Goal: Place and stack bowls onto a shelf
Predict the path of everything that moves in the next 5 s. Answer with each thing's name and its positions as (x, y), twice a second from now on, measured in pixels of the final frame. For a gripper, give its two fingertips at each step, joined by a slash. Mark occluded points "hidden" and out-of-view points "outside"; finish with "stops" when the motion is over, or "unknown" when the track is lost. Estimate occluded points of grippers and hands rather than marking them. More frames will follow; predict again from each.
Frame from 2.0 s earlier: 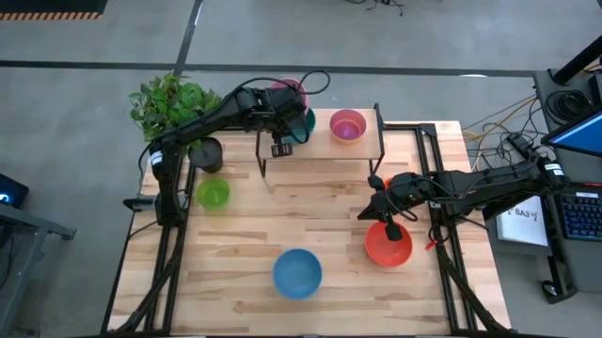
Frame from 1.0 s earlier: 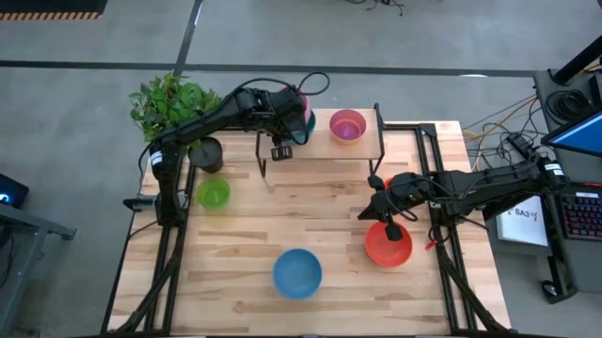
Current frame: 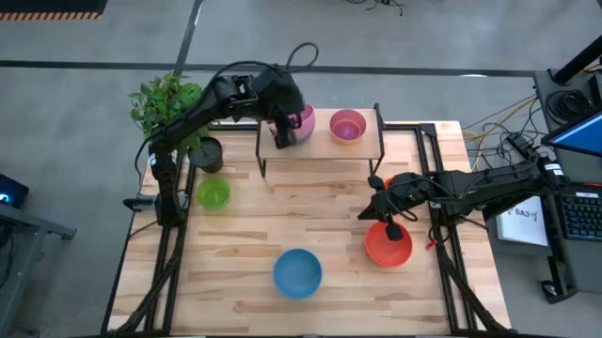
robot's left gripper: (296, 111)/(298, 120) (309, 107)/(309, 107) (312, 120)/(312, 120) (304, 119)/(304, 119) (276, 130)/(276, 130) (272, 130)/(272, 130) (273, 129)/(273, 129) (288, 144)/(288, 144) (285, 169)/(285, 169) (285, 184)/(285, 184) (276, 162)/(276, 162)
robot's right gripper: (358, 218)/(358, 218) (358, 218)/(358, 218) (358, 218)/(358, 218) (358, 219)/(358, 218) (358, 218)/(358, 218) (358, 218)/(358, 218) (358, 218)/(358, 218) (357, 217)/(357, 217) (373, 208)/(373, 208) (387, 207)/(387, 207) (381, 198)/(388, 192)

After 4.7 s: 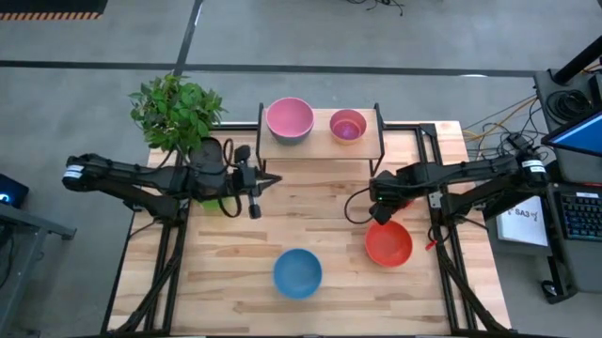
small orange bowl: (401, 191) (401, 191) (401, 191) (399, 188) (370, 185) (354, 156) (345, 125) (346, 118) (347, 124) stops
robot's left gripper: (282, 176)/(282, 176) (274, 161)/(274, 161) stops
robot's right gripper: (385, 206)/(388, 203) (380, 197)/(387, 192) (382, 198)/(383, 197) (387, 196)/(387, 196) (365, 202)/(365, 202) (350, 171)/(350, 171) (344, 144)/(344, 144) (347, 136)/(347, 136) (349, 132)/(349, 132) (346, 134)/(346, 129) (338, 142)/(338, 140)

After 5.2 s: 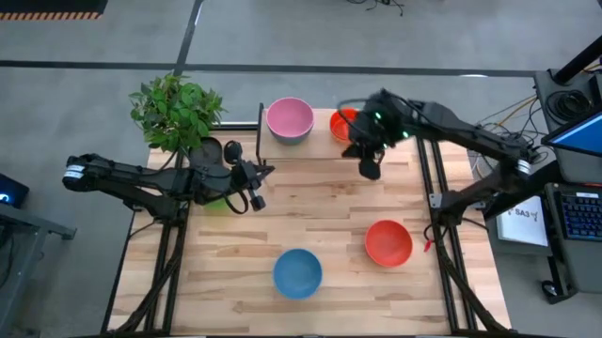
blue bowl: (297, 273) (297, 273) (297, 273) (297, 273) (297, 273) (296, 276) (294, 279) (296, 269) (305, 209) (302, 132) (290, 111)
robot's left gripper: (275, 167)/(275, 167) (284, 197)/(284, 197) (296, 214)/(297, 217) (299, 215)/(299, 228) (291, 219)/(292, 231) (289, 240)/(289, 252) (290, 252)/(292, 262) (291, 258)/(291, 258) (308, 186)/(308, 186) (291, 107)/(291, 107) (277, 98)/(277, 98)
robot's right gripper: (342, 154)/(342, 154) (355, 198)/(355, 198) (353, 228)/(353, 228) (353, 232)/(353, 232) stops

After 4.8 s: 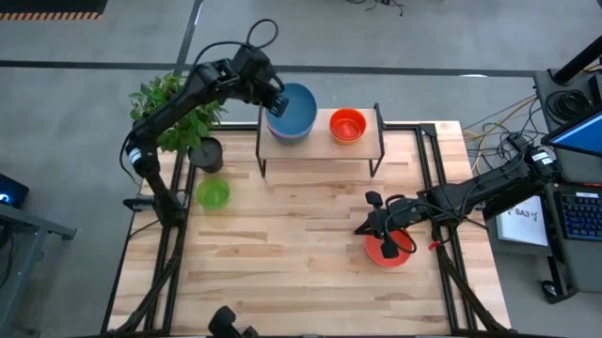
robot's left gripper: (278, 96)/(278, 96) (277, 99)/(277, 99) (274, 96)/(277, 98) (278, 98)/(283, 103) (280, 101)/(283, 106) (279, 108)/(281, 112) (289, 103)/(292, 107) (295, 107)/(297, 111) (307, 135)/(309, 140) (280, 194)/(281, 199) (233, 201)/(235, 205)

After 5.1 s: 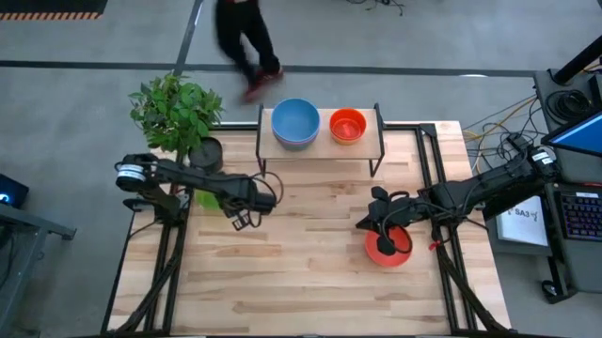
small green bowl: (214, 193) (214, 193) (214, 193) (217, 193) (243, 194) (288, 179) (331, 157) (348, 124) (341, 122) (345, 112) (346, 111)
robot's left gripper: (226, 201)/(229, 205) (223, 200)/(225, 204) (225, 198)/(229, 204) (230, 202)/(230, 202) (246, 211)/(246, 211) (288, 208)/(288, 208) (331, 172)/(331, 172) (347, 142)/(347, 142) (343, 139)/(343, 139) (351, 127)/(351, 127) (350, 127)/(350, 127)
robot's right gripper: (356, 227)/(356, 227) (355, 226)/(355, 226) (355, 226)/(355, 226) (355, 226)/(355, 226) (358, 229)/(358, 229) (361, 236)/(361, 236) (364, 246)/(364, 246) (371, 245)/(371, 245) (376, 242)/(376, 242) stops

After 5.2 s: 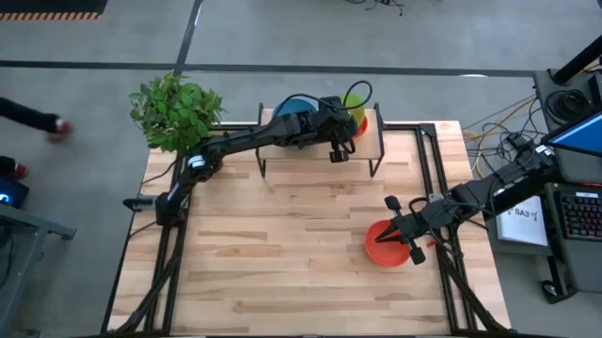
large red bowl: (388, 243) (388, 243) (388, 243) (388, 243) (388, 243) (388, 243) (388, 243) (388, 243) (379, 245) (348, 204) (319, 162)
robot's left gripper: (350, 127)/(350, 128) (350, 124)/(351, 131) (346, 127)/(348, 133) (324, 144)/(325, 149) (298, 162)/(299, 166) (290, 182)/(290, 185) (291, 182)/(291, 185) (295, 185)/(295, 188) (294, 178)/(295, 181) (280, 152)/(282, 155) (269, 142)/(271, 145)
robot's right gripper: (376, 242)/(376, 242) (376, 242)/(376, 242) (376, 242)/(376, 242) (373, 235)/(373, 235) (368, 239)/(368, 239) (384, 236)/(384, 234) (382, 226)/(382, 215) (380, 225)/(380, 216) (375, 225)/(375, 224) (350, 208)/(350, 208) (329, 126)/(329, 126)

